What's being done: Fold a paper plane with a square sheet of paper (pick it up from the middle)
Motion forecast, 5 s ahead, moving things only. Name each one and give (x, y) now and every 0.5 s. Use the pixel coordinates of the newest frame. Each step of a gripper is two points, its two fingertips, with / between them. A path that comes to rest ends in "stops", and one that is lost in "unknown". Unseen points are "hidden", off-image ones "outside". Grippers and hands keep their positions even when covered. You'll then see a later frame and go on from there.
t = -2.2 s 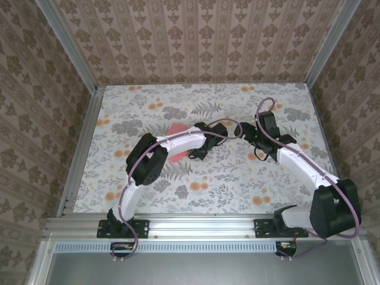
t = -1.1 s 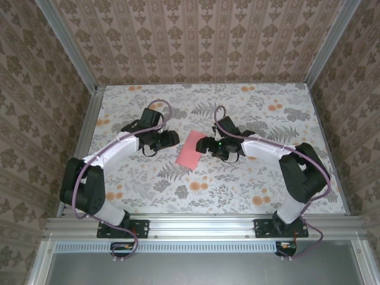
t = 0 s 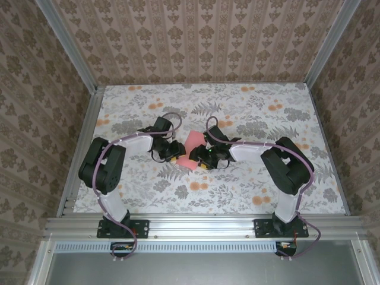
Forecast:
pink sheet of paper: (192, 150) (192, 150) (194, 154) stops
robot's left gripper: (177, 158)/(184, 155) (178, 159)/(185, 155) (180, 154)/(187, 150) (188, 152)/(195, 149) (188, 155)/(194, 152) (188, 155)/(194, 152) (188, 155)/(194, 152) (188, 155)/(194, 152) (188, 155)/(194, 152) (188, 154)/(194, 152) (189, 151)/(193, 149)
robot's right gripper: (190, 160)/(198, 165) (190, 161)/(195, 165) (197, 170)/(197, 170) (202, 173)/(202, 173) (202, 172)/(204, 174) (201, 169)/(201, 169) (196, 162)/(196, 162) (195, 161)/(195, 162) stops

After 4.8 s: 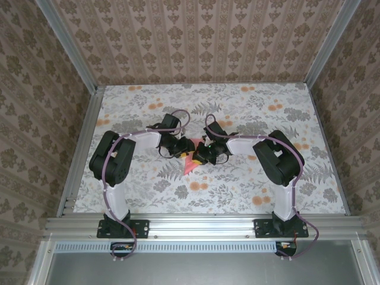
robot's left gripper: (188, 154)/(194, 152) (190, 143)/(192, 142) (189, 148)/(190, 147) (189, 148)/(191, 148) (189, 149)/(191, 148) (189, 149)/(191, 148) (190, 149)/(191, 148) (190, 149)/(191, 148) (190, 149)/(191, 148) (185, 146)/(188, 145) (172, 152)/(175, 150)

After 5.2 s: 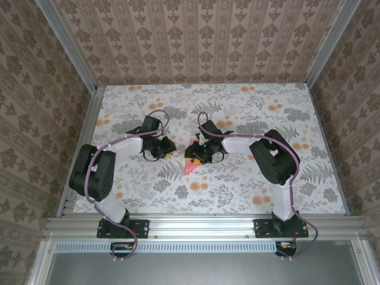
robot's left gripper: (172, 153)/(174, 151) (180, 155)/(181, 154) (188, 157)/(188, 157) stops
robot's right gripper: (186, 158)/(192, 161) (191, 161)/(192, 161) (192, 161)/(192, 161) (192, 162)/(193, 162) (194, 164)/(195, 165) (196, 167)/(197, 167) (192, 169)/(192, 170) (191, 171)/(191, 171) (189, 173)/(189, 173) stops

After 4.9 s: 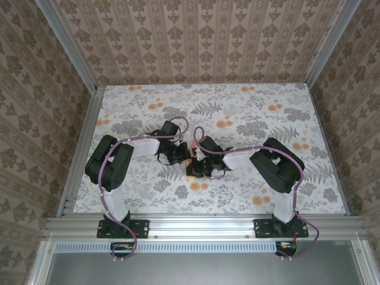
robot's left gripper: (189, 160)/(189, 160) (189, 160)/(189, 159) (190, 159)/(190, 159) (192, 158)/(194, 157) (191, 168)/(191, 168) (191, 168)/(191, 168) (191, 168)/(191, 168) (192, 168)/(192, 168) (193, 169)/(195, 168) (195, 166)/(196, 166) (197, 166)/(198, 166)
robot's right gripper: (186, 175)/(186, 176) (195, 158)/(196, 159) (199, 164)/(200, 164) (199, 163)/(200, 163) (199, 163)/(200, 163) (205, 158)/(205, 158) (213, 147)/(214, 148) (201, 162)/(202, 162) stops

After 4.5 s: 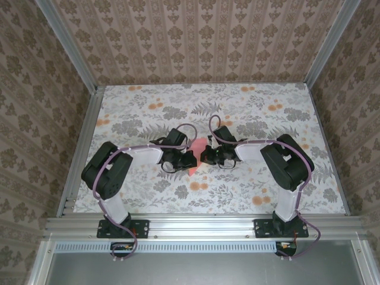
robot's left gripper: (195, 166)/(196, 166) (197, 166)/(198, 166) (194, 173)/(194, 172) (189, 178)/(189, 178) (192, 168)/(192, 168) (191, 170)/(191, 170) (191, 171)/(191, 171) (191, 171)/(191, 171) (187, 160)/(190, 159) (187, 159)/(189, 158) (186, 157)/(188, 156)
robot's right gripper: (201, 161)/(201, 161) (200, 161)/(201, 161) (201, 160)/(201, 160) (201, 160)/(201, 160) (201, 159)/(201, 159) (197, 162)/(197, 162) (199, 162)/(199, 162) (212, 148)/(213, 149) (211, 151)/(217, 154) (202, 156)/(208, 159) (200, 154)/(206, 158)

